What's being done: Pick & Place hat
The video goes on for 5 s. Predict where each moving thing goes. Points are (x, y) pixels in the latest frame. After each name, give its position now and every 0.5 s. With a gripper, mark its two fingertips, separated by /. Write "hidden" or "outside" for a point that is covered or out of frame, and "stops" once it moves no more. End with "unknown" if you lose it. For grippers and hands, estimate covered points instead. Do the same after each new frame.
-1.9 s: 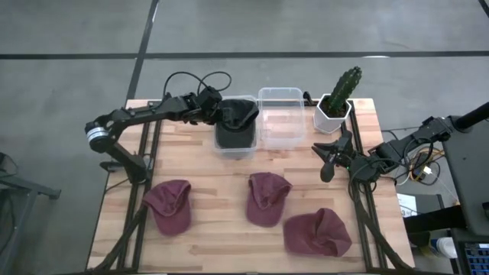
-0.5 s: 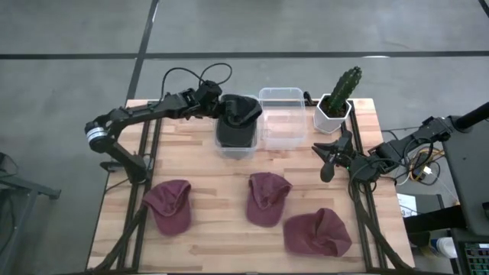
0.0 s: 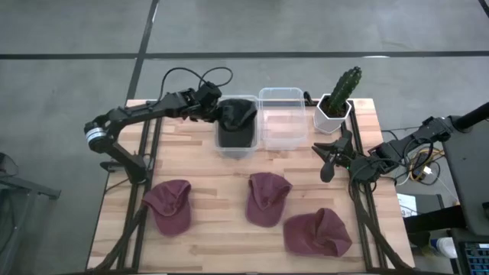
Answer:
robot's left gripper: (221, 117)/(228, 117) (222, 110)/(228, 111) (226, 108)/(232, 110) (223, 114)/(230, 116) (226, 106)/(232, 108) (225, 132)/(230, 136) (206, 163)/(212, 167) (190, 177)/(197, 180) (178, 187)/(186, 189) (160, 191)/(168, 192) (146, 197)/(155, 198)

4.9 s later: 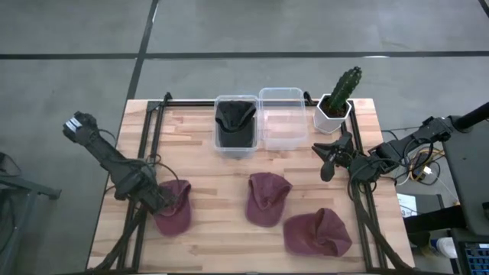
maroon baseball cap: (170, 206) (170, 206) (170, 206) (178, 206) (184, 205) (187, 205) (189, 205) stops
robot's left gripper: (147, 197)/(156, 197) (148, 204)/(156, 205) (148, 210)/(157, 210) (158, 209)/(166, 209) (168, 205)/(176, 205) (175, 208)/(182, 208) (179, 210)/(185, 211) (179, 211)/(185, 211) (180, 207)/(186, 208) stops

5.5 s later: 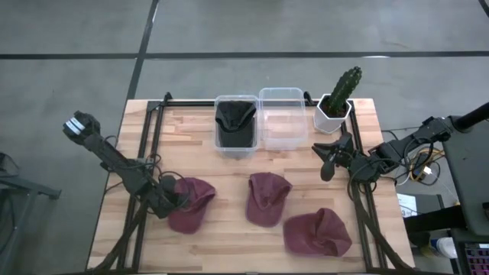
maroon baseball cap: (190, 204) (193, 205) (207, 196) (225, 153) (251, 130) (272, 125) (281, 123) (283, 123) (283, 121) (286, 125) (287, 125)
robot's left gripper: (181, 204)/(182, 204) (184, 205)/(185, 205) (200, 196)/(200, 196) (218, 155)/(218, 155) (243, 124)/(244, 124) (263, 121)/(264, 121) (265, 122)/(265, 122) (269, 123)/(270, 123) (271, 119)/(272, 120) (275, 125)/(275, 126) (275, 126)/(276, 127)
robot's right gripper: (312, 147)/(313, 145) (312, 147)/(313, 145) (310, 152)/(311, 150) (305, 157)/(307, 151) (299, 152)/(304, 140) (301, 141)/(310, 130) (300, 142)/(307, 131) (298, 136)/(305, 126) (292, 137)/(300, 126) (288, 125)/(293, 120) (294, 120)/(294, 120)

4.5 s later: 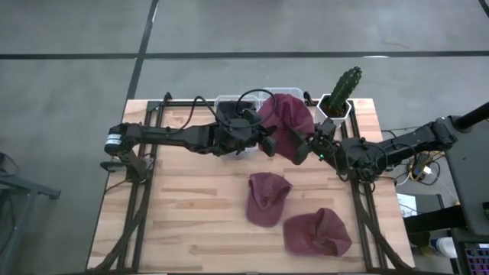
maroon baseball cap: (286, 125) (287, 125) (288, 122) (289, 114) (288, 106) (284, 107) (280, 111) (280, 113) (285, 113) stops
robot's left gripper: (275, 125)/(275, 126) (275, 126)/(276, 127) (274, 124)/(276, 126) (262, 113)/(270, 123) (242, 113)/(250, 122) (218, 98)/(226, 107) (207, 100)/(216, 107) (206, 99)/(215, 107) (208, 98)/(217, 106) stops
robot's right gripper: (288, 125)/(293, 120) (294, 120)/(294, 120) (296, 117)/(296, 117) (298, 109)/(298, 109) (295, 98)/(295, 98) (288, 98)/(289, 98) (285, 101)/(285, 101) (285, 109)/(289, 108) (290, 104)/(295, 100) (285, 107)/(289, 105) (274, 107)/(277, 101)

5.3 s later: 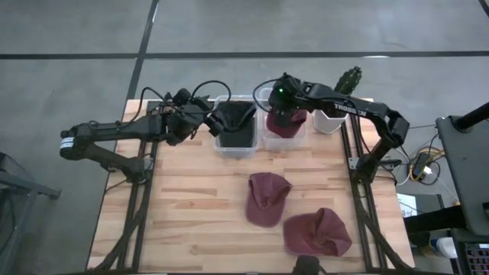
robot's left gripper: (209, 96)/(218, 104) (209, 99)/(217, 108) (210, 98)/(219, 106) (210, 97)/(219, 105) (211, 96)/(219, 105) (214, 98)/(222, 107) (218, 102)/(226, 111) (221, 107)/(228, 116) (219, 110)/(226, 119) stops
robot's right gripper: (276, 107)/(278, 99) (271, 106)/(271, 97) (272, 105)/(271, 96) (271, 108)/(270, 100) (284, 113)/(285, 105) (306, 152)/(307, 143) (320, 202)/(321, 194) (323, 238)/(324, 230) (322, 259)/(327, 255) outside outside/(322, 273)

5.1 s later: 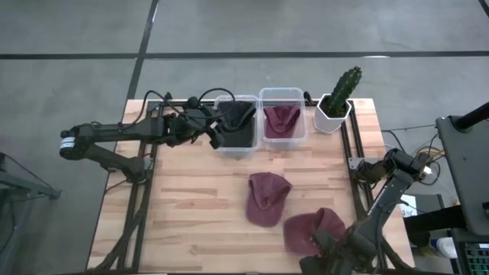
maroon baseball cap: (317, 233) (317, 233) (317, 233) (317, 233) (317, 233) (318, 232) (320, 231) (320, 228) (313, 217) (315, 211) (316, 209)
robot's right gripper: (317, 270)/(323, 268) (322, 267)/(324, 261) (324, 259)/(324, 252) (323, 263)/(323, 255) (323, 259)/(323, 251) (323, 261)/(323, 253) (325, 258)/(324, 251) (331, 250)/(331, 250) (332, 226)/(331, 226) (333, 219)/(332, 217) (335, 221)/(330, 216)

